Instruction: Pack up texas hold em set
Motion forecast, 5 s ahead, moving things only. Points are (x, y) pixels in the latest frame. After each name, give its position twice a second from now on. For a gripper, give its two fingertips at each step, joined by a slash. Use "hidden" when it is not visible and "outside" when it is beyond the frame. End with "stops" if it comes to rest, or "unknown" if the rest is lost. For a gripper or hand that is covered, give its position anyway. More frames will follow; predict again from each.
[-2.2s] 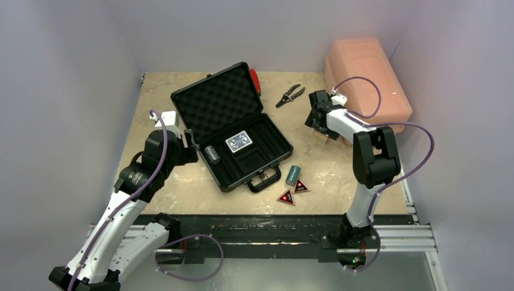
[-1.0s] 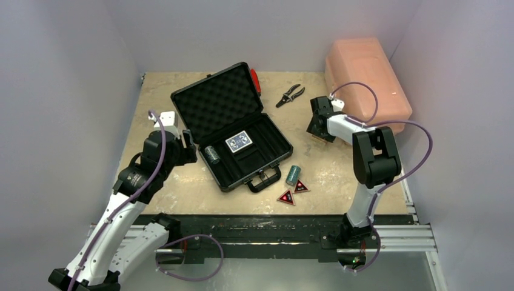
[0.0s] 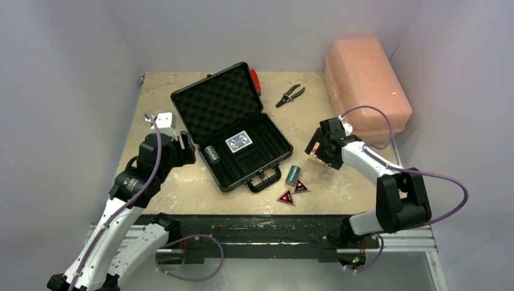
red and yellow card box: (318, 155) (319, 156) (319, 157) (319, 157) (319, 157) (319, 157) (319, 151) (316, 135) (292, 129) (270, 137) (258, 146)
robot's right gripper: (309, 153)/(328, 164) (307, 148)/(327, 155) (308, 148)/(328, 155) (311, 152)/(331, 159) (311, 152)/(331, 159) (312, 153)/(326, 158) (313, 150)/(327, 155) (310, 129)/(324, 136) (284, 120)/(298, 129) (264, 127)/(277, 139) (253, 141)/(264, 153)

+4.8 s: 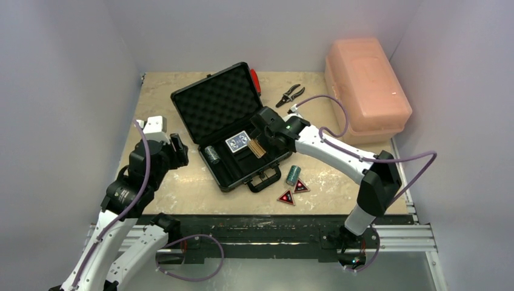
red and yellow card box: (261, 145) (251, 147) (249, 154) (249, 158) stops
robot's right gripper: (255, 137)/(267, 149) (246, 139)/(257, 152) (243, 147)/(254, 160) (244, 151)/(254, 163) (245, 154)/(255, 166) (245, 153)/(256, 166) (246, 148)/(261, 162) (246, 149)/(266, 150) (229, 147)/(239, 143) (223, 154)/(228, 152) (227, 159)/(232, 157)

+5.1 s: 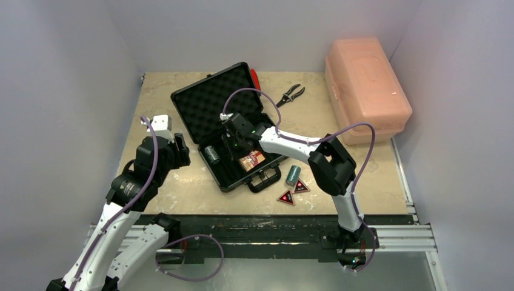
robot's right gripper: (229, 160)/(233, 158) (231, 160)/(236, 158) (229, 160)/(235, 158) (230, 148)/(236, 146) (242, 152)/(247, 150) (243, 152)/(248, 151) (242, 150)/(249, 147) (240, 149)/(247, 147) (243, 162)/(250, 160) (241, 156)/(248, 154) (247, 163)/(254, 161)

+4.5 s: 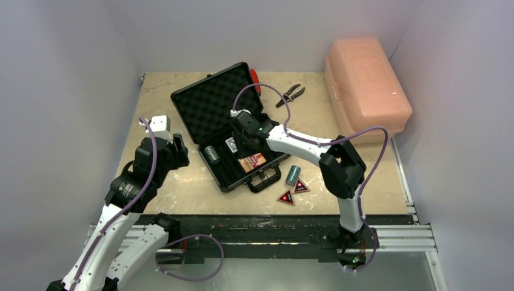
robot's right gripper: (241, 156)/(248, 153) (248, 164)/(255, 161) (247, 164)/(256, 161) (247, 149)/(266, 145) (267, 148)/(291, 150) (282, 162)/(304, 170) (286, 167)/(303, 175) (288, 171)/(301, 177) stops

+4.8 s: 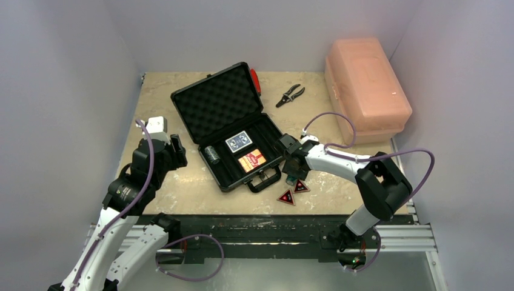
green poker chip stack: (292, 175) (293, 170) (294, 164) (292, 151) (279, 140) (256, 143) (233, 156) (227, 164) (222, 167) stops
robot's right gripper: (290, 173)/(299, 177) (292, 172)/(301, 176) (292, 163)/(301, 166) (291, 148)/(300, 151) (273, 134)/(282, 134) (245, 139)/(254, 137) (226, 157)/(234, 153) (221, 164)/(229, 160) (215, 165)/(223, 160) (215, 167)/(223, 163) (216, 169)/(224, 165)

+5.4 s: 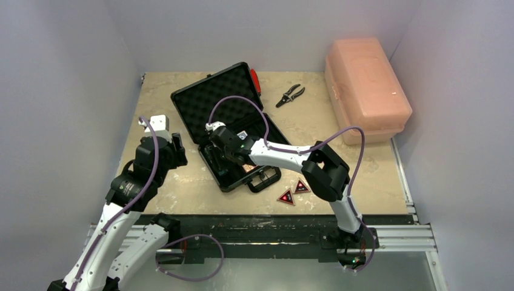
robot's right gripper: (214, 167)/(222, 163) (216, 168)/(224, 164) (208, 163)/(222, 157) (220, 161)/(227, 158) (228, 173)/(230, 172) (226, 176)/(227, 175) (223, 176)/(224, 175) (222, 175)/(224, 174) (223, 156)/(229, 153) (242, 159)/(254, 154) (259, 163)/(278, 158)

